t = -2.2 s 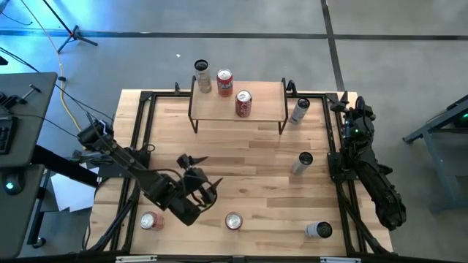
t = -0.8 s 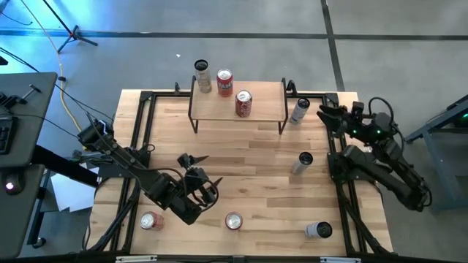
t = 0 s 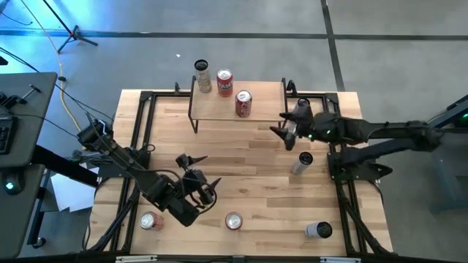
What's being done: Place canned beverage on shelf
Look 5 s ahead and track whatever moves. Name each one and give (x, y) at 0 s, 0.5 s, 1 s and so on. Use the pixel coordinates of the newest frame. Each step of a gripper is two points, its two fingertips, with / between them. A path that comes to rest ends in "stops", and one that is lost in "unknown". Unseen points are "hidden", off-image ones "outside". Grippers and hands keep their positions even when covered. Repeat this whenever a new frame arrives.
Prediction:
robot's left gripper: (208, 157)/(220, 176) (203, 164)/(215, 184) stops
robot's right gripper: (271, 127)/(279, 115) (260, 124)/(274, 116) (248, 122)/(262, 115) (240, 121)/(251, 114) (242, 119)/(255, 113) (240, 118)/(254, 111) (238, 113)/(252, 105) (236, 107)/(249, 100) (233, 108)/(244, 99) stops

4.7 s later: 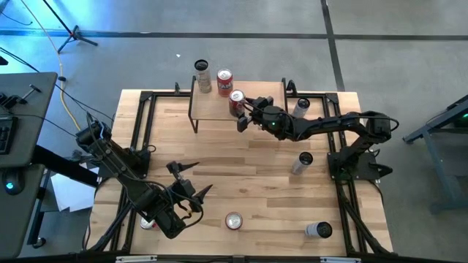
robot's left gripper: (200, 162)/(212, 183) (200, 162)/(212, 183) (199, 161)/(211, 181) (194, 143)/(210, 158) (191, 153)/(201, 170) (184, 147)/(197, 162) (175, 138)/(188, 152) (174, 142)/(187, 155) (172, 145)/(185, 158) stops
robot's right gripper: (233, 107)/(245, 99) (235, 105)/(243, 99) (238, 103)/(244, 98) (243, 106)/(249, 101) (245, 105)/(249, 100) (254, 94)/(260, 88) (252, 93)/(258, 88) (250, 88)/(257, 84) (246, 87)/(253, 82) (236, 98)/(243, 92) (239, 96)/(247, 93)

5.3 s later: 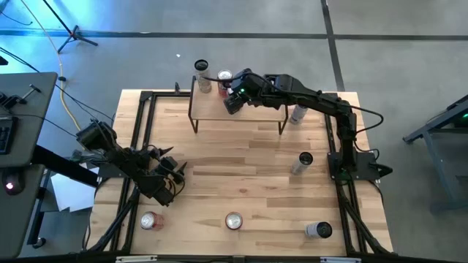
dark red soda can: (235, 98) (235, 98) (235, 98) (238, 96) (242, 94) (245, 92) (247, 85) stops
robot's right gripper: (233, 95)/(245, 89) (227, 97)/(244, 88) (227, 95)/(244, 86) (227, 94)/(242, 87) (233, 93)/(246, 89) (240, 85)/(254, 84) (241, 76)/(255, 77) (241, 76)/(255, 76) (240, 74)/(257, 74) (239, 81)/(259, 79) (241, 114)/(261, 111)

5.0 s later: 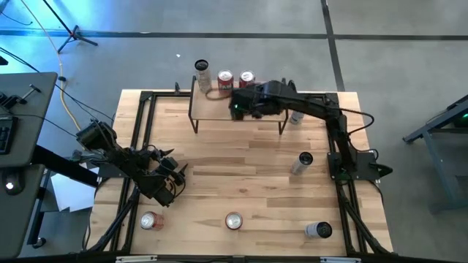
robot's right gripper: (241, 114)/(261, 111) (253, 142)/(275, 142) (290, 156)/(311, 161) (295, 157)/(315, 163) (295, 156)/(312, 161) (293, 158)/(305, 162) (284, 159)/(297, 159) (264, 157)/(274, 149) (258, 161)/(261, 148) (259, 157)/(258, 144) (257, 154)/(256, 142)

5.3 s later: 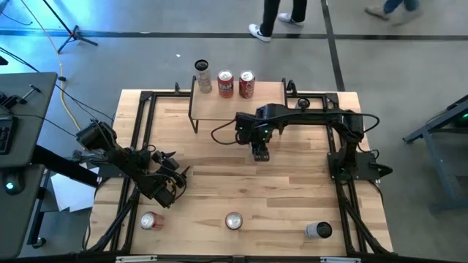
slim silver can with black top: hidden hidden hidden hidden hidden (256, 151) (256, 151) (256, 151) (256, 151) (256, 149) (247, 143)
robot's right gripper: (256, 153)/(255, 142) (254, 156)/(257, 139) (254, 159)/(266, 145) (252, 161)/(272, 155) (247, 160)/(266, 159) (246, 155)/(265, 156) (244, 153)/(263, 153) (246, 149)/(265, 150) (249, 146)/(265, 149) (252, 146)/(263, 149) (246, 147)/(257, 149)

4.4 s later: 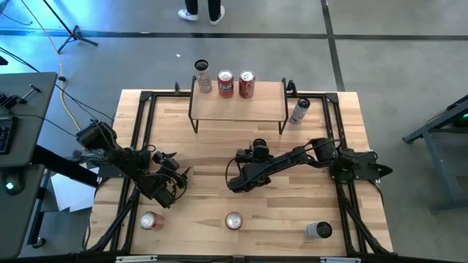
slim silver can with black top: (258, 150) (248, 144) (239, 137) (227, 123) (214, 109) (206, 102) (203, 102) stops
robot's right gripper: (252, 146)/(263, 149) (248, 148)/(259, 150) (234, 134)/(246, 133) (221, 117)/(234, 115) (207, 106)/(219, 102) (199, 100)/(210, 94) (195, 100)/(206, 95) (195, 101)/(205, 95) (193, 102)/(205, 95) (193, 103)/(205, 96) (193, 108)/(208, 99)

